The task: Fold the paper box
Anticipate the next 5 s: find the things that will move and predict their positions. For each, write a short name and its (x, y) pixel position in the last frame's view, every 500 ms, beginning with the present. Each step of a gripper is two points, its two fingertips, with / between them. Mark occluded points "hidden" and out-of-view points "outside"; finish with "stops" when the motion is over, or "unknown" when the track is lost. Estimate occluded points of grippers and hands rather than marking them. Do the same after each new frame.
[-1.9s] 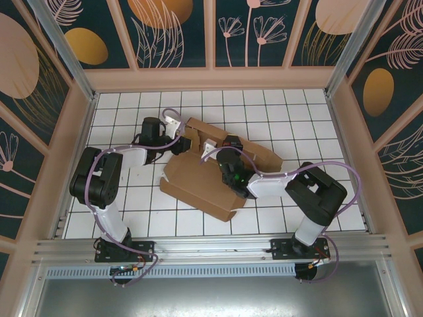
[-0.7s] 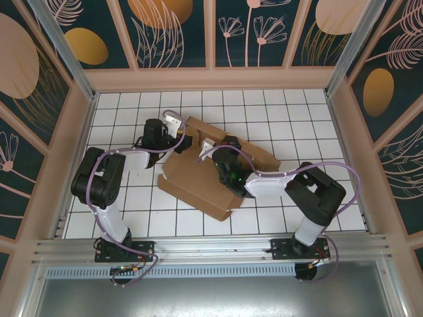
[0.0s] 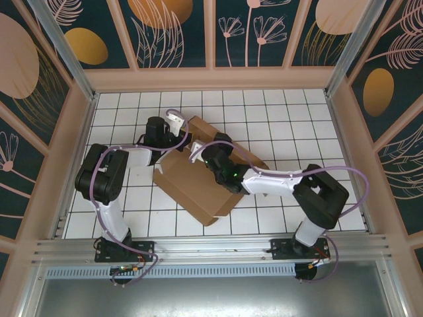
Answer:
brown cardboard box: (208, 170) (210, 172) (217, 176) (219, 177) (218, 178) (218, 179) (218, 181) stops
robot's left gripper: (191, 133)/(192, 134) (193, 134)/(194, 135) (200, 138)/(201, 139) (199, 137)/(201, 138) (197, 136)/(203, 139) (203, 137)/(205, 138) (203, 142)/(204, 143) (201, 139)/(205, 142) (206, 140)/(207, 140) stops
robot's right gripper: (214, 148)/(219, 135) (210, 117)/(226, 109) (205, 114)/(216, 115) (203, 121)/(212, 123) (204, 123)/(211, 123) (203, 125)/(209, 126) (203, 130)/(209, 131) stops

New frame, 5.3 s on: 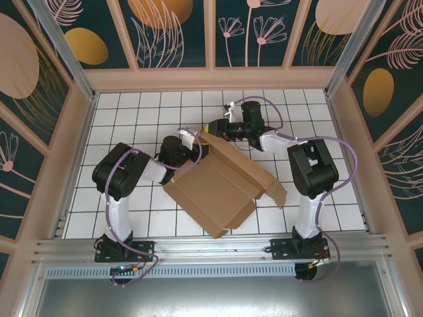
brown cardboard box: (219, 184) (219, 185) (218, 184) (216, 184) (213, 185) (216, 184) (223, 176) (224, 157) (219, 135) (217, 129) (216, 128)
robot's left gripper: (203, 141)/(209, 144) (201, 138)/(208, 142) (207, 137)/(208, 138) (202, 139)/(208, 142) (202, 139)/(209, 142) (209, 140)/(210, 140) (205, 141)/(205, 141) (195, 131)/(195, 131) (190, 120)/(190, 120) stops
robot's right gripper: (205, 130)/(210, 132) (205, 132)/(210, 134) (205, 130)/(210, 133) (205, 131)/(209, 133) (205, 131)/(209, 133) (206, 129)/(211, 132) (211, 128)/(219, 132) (270, 101)/(279, 107) (281, 115)/(289, 121) (250, 119)/(254, 123) (248, 116)/(252, 119)

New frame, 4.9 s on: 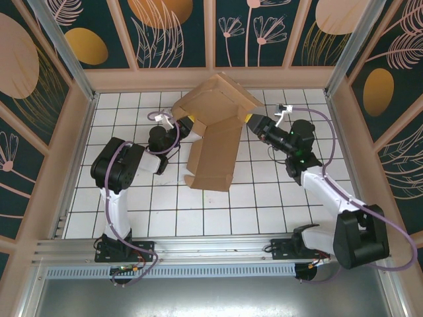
robot's left gripper: (192, 118)/(192, 117) (192, 119)/(192, 119) (187, 115)/(187, 115) (186, 116)/(186, 116) (179, 117)/(180, 117) (174, 116)/(174, 115) (173, 116)/(173, 116) (172, 117)/(173, 116) (176, 119)/(177, 119) (183, 116)/(183, 116) (185, 117)/(185, 117)
robot's right gripper: (246, 117)/(249, 121) (245, 115)/(248, 117) (247, 116)/(247, 116) (245, 115)/(252, 119) (249, 101)/(263, 103) (206, 76)/(221, 75) (208, 82)/(216, 83) (206, 83)/(216, 85) (227, 91)/(242, 91) (266, 84)/(278, 86) (234, 101)/(244, 98)

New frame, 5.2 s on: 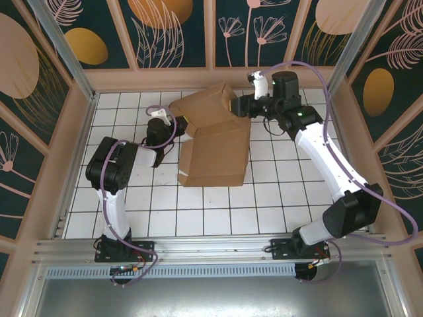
brown cardboard box: (213, 137) (213, 136) (214, 132) (218, 128) (226, 125) (225, 126) (222, 128) (219, 131) (220, 135) (218, 141) (216, 147)
robot's left gripper: (185, 118)/(185, 118) (185, 121)/(185, 121) (184, 118)/(184, 118) (185, 116)/(186, 116) (190, 116)/(190, 116) (192, 113)/(192, 113) (194, 113)/(194, 113) (195, 114)/(195, 114) (195, 115)/(195, 115) (188, 119)/(189, 119) (184, 125)/(185, 125)
robot's right gripper: (230, 103)/(240, 100) (230, 103)/(242, 98) (243, 112)/(261, 110) (249, 134)/(265, 133) (264, 130)/(272, 130) (259, 134)/(260, 134) (259, 125)/(269, 118) (250, 88)/(257, 85) (235, 105)/(244, 100) (239, 123)/(248, 118) (243, 136)/(251, 133)

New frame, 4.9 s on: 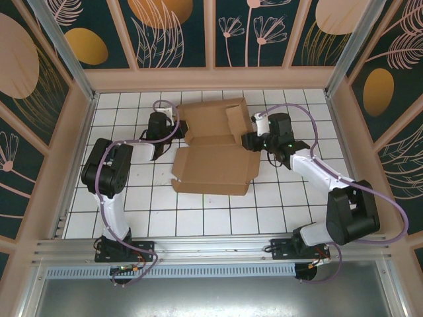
brown cardboard box: (216, 147) (215, 148) (215, 153) (215, 155) (215, 156) (216, 153) (217, 151) (217, 150) (217, 150) (216, 153) (216, 157)
robot's left gripper: (185, 124)/(186, 124) (182, 123)/(182, 123) (179, 130)/(179, 130) (177, 133)/(178, 133) (176, 135)/(177, 135) stops
robot's right gripper: (243, 138)/(251, 135) (243, 132)/(250, 130) (243, 133)/(251, 131) (244, 134)/(251, 133) (239, 135)/(246, 132) (238, 128)/(245, 125) (242, 123)/(242, 123) (238, 123)/(243, 122) (234, 123)/(242, 120) (236, 121)/(241, 119) (242, 126)/(242, 126)

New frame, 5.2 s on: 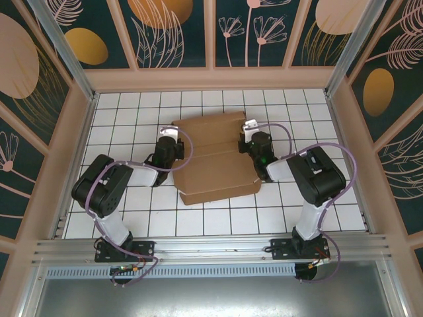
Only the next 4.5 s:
brown cardboard box: (215, 158) (219, 161) (221, 161) (218, 168) (218, 172) (219, 170) stops
robot's left gripper: (176, 139)/(177, 139) (180, 142)/(180, 142) (181, 142)/(182, 143) (183, 143)/(184, 143) (186, 142)/(186, 142) (188, 139)/(189, 139) (190, 137)/(190, 137) (190, 137)/(190, 137) (182, 145)/(190, 147) (176, 131)/(191, 132)
robot's right gripper: (243, 131)/(243, 131) (248, 133)/(248, 133) (248, 130)/(249, 130) (240, 130)/(255, 126) (239, 138)/(257, 131) (242, 148)/(262, 140) (256, 126)/(276, 124) (253, 123)/(269, 126) (254, 126)/(269, 128) (253, 129)/(268, 131)

